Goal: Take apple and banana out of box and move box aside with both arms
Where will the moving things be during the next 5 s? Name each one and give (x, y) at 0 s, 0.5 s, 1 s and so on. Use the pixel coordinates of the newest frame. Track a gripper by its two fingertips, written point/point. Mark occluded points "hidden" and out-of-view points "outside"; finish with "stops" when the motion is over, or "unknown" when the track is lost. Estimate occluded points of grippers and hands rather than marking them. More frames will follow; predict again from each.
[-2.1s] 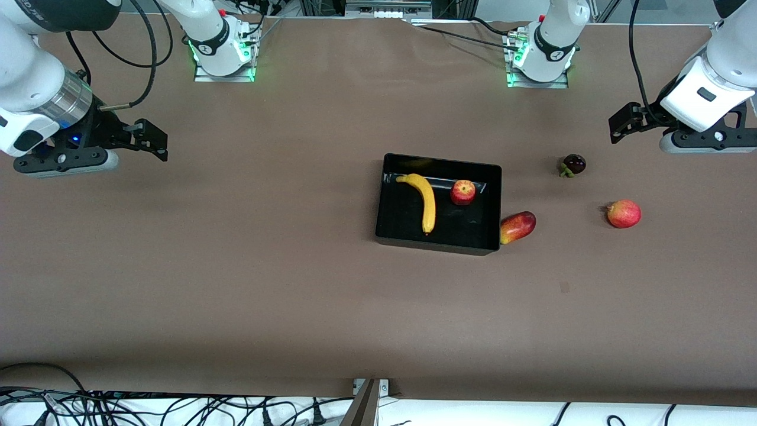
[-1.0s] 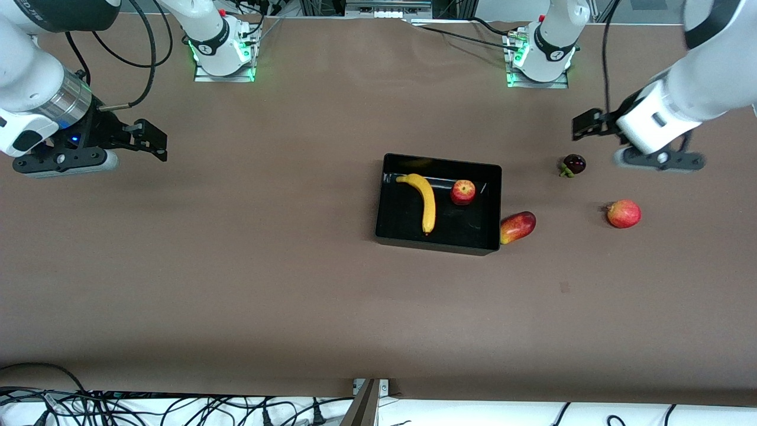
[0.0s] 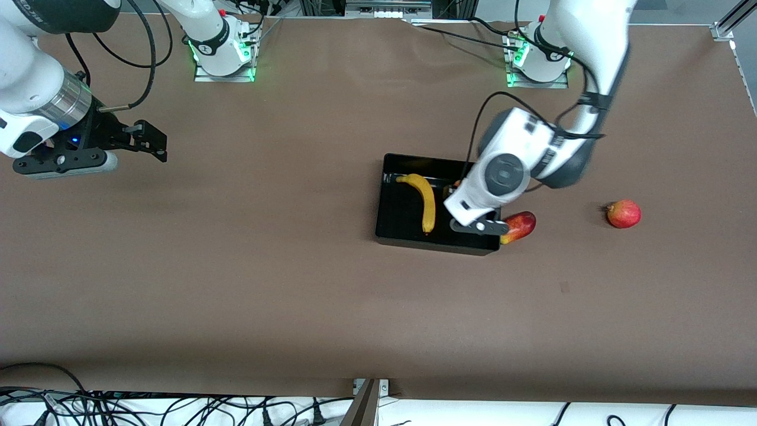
red apple: (464, 192) (464, 192) (464, 192) (473, 193) (502, 205) (535, 219) (567, 234) (578, 238) stops
robot's left gripper: (455, 197)/(489, 199) (447, 192)/(479, 194) (450, 193)/(479, 195) (458, 195)/(482, 195) (528, 209)/(555, 212) (567, 234)/(590, 241) (566, 234)/(598, 243) (539, 220)/(574, 227) (447, 199)/(481, 204) (412, 201)/(442, 204) (411, 205)/(432, 207)

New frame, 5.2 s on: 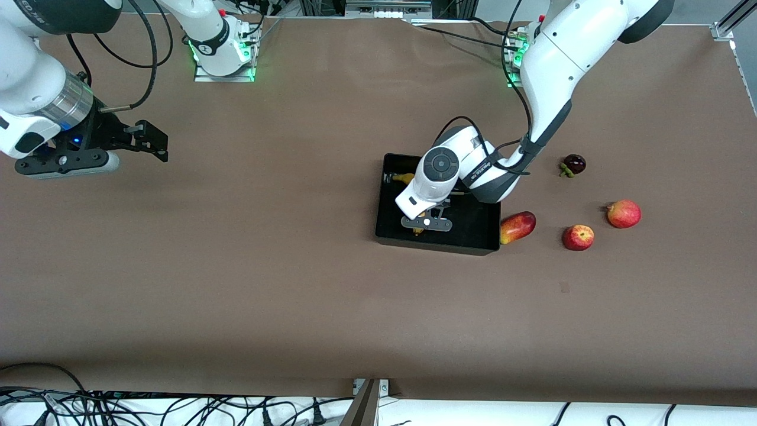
yellow banana: (418, 199) (465, 186) (520, 174) (550, 177) (551, 178) (555, 184) stops
robot's left gripper: (415, 207)/(428, 208) (435, 203)/(447, 203) (523, 189)/(536, 191) (553, 193)/(565, 195) (547, 189)/(558, 191) (539, 188)/(564, 190) (556, 184)/(595, 186) (593, 179)/(638, 184) (636, 170)/(688, 171) (638, 156)/(687, 155) (629, 153)/(678, 153)
robot's right gripper: (114, 164)/(160, 159) (114, 164)/(160, 159) (114, 164)/(160, 159) (114, 164)/(160, 159) (114, 164)/(160, 159) (114, 164)/(160, 159) (114, 164)/(160, 159) (147, 170)/(191, 162) (276, 188)/(313, 183) (353, 185)/(384, 192) (383, 176)/(399, 180)

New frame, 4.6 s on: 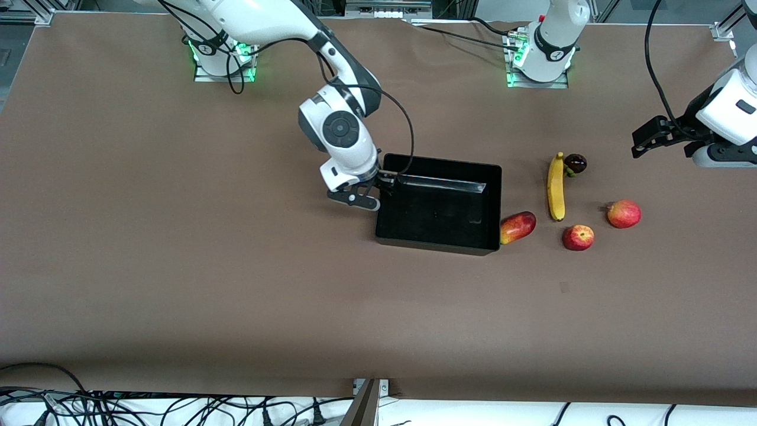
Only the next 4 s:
black rectangular box: (439, 204) (441, 206) (420, 221) (348, 221) (273, 220) (241, 211) stops
robot's right gripper: (359, 184)/(388, 192) (384, 178)/(396, 181) (369, 191)/(370, 192) (284, 207)/(285, 207) (210, 209)/(211, 209) (188, 199)/(189, 199) (183, 196)/(192, 195) (150, 197)/(185, 192) (110, 161)/(151, 153)

